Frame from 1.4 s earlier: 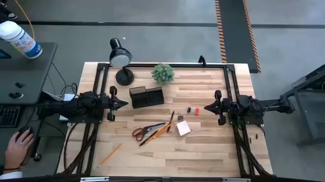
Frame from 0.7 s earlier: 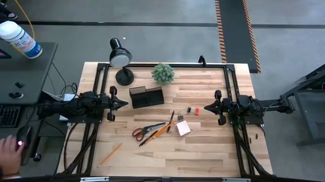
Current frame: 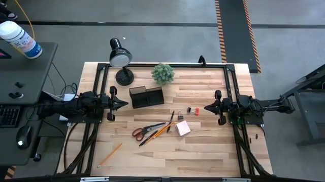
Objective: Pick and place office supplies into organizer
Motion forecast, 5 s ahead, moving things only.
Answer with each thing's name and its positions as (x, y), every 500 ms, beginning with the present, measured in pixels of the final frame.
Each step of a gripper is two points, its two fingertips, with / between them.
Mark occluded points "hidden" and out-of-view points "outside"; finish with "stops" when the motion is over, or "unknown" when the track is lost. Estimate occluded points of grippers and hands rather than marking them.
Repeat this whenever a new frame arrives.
robot's right gripper: (203, 108)/(203, 108) (203, 108)/(203, 108) (203, 108)/(203, 108) (203, 108)/(203, 108) (203, 108)/(203, 108) (203, 108)/(203, 108) (203, 108)/(203, 108) (203, 108)/(203, 108) (203, 108)/(203, 108) (204, 106)/(204, 106) (205, 97)/(205, 97)

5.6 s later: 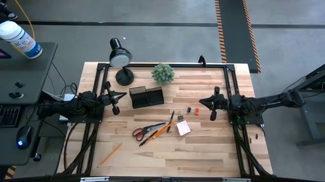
robot's right gripper: (198, 101)/(198, 100) (189, 107)/(190, 103) (190, 108)/(191, 103) (193, 110)/(193, 106) (191, 111)/(192, 107) (189, 111)/(189, 111) (184, 109)/(184, 109) (185, 107)/(185, 107) (184, 109)/(186, 107) stops

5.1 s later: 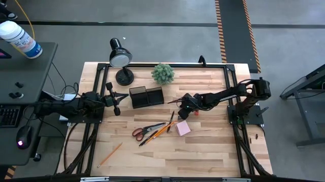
black binder clip: hidden hidden hidden hidden (156, 108) (153, 107) hidden hidden hidden (144, 102) (144, 102)
robot's right gripper: (183, 108)/(184, 107) (183, 109)/(184, 108) (181, 109)/(181, 109) (176, 110)/(176, 110) (163, 109)/(163, 109) (147, 104)/(147, 104) (140, 100)/(140, 100) (142, 101)/(142, 99) (148, 101)/(148, 97) (171, 101)/(172, 98) (183, 103)/(184, 100)

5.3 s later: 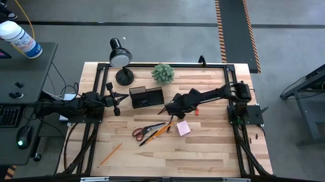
dark gray binder clip: (180, 117) hidden hidden hidden hidden hidden hidden hidden hidden (142, 101) hidden
robot's right gripper: (187, 103)/(189, 100) (181, 109)/(184, 108) (181, 112)/(184, 110) (180, 114)/(183, 113) (181, 114)/(182, 114) (176, 113)/(176, 113) (167, 103)/(167, 103) (154, 106)/(154, 106) (144, 102)/(144, 102) (138, 101)/(138, 101) (136, 99)/(136, 99)

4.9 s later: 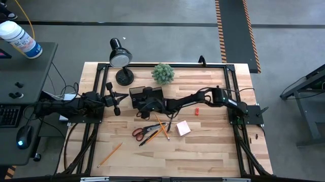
robot's left gripper: (129, 95)/(129, 95) (129, 95)/(129, 95) (129, 95)/(129, 95) (129, 95)/(129, 95) (129, 96)/(129, 96) (129, 96)/(129, 96) (129, 101)/(129, 101) (130, 104)/(130, 104) (130, 100)/(130, 103) stops
robot's right gripper: (136, 99)/(136, 99) (138, 100)/(138, 98) (146, 97)/(146, 94) (172, 97)/(174, 94) (181, 103)/(182, 101) (199, 98)/(201, 96) (198, 103)/(200, 102) (197, 102)/(199, 101) (194, 105)/(198, 104) (193, 109)/(198, 108) (196, 110)/(200, 109)

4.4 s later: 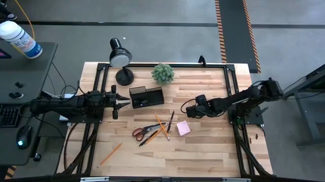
robot's right gripper: (193, 108)/(197, 107) (197, 110)/(201, 109) (195, 110)/(199, 109) (194, 111)/(198, 110) (194, 111)/(196, 110) (186, 108)/(188, 107) (174, 103)/(176, 101) (163, 103)/(164, 101) (148, 103)/(149, 101) (139, 101)/(139, 99) (139, 100)/(139, 98)

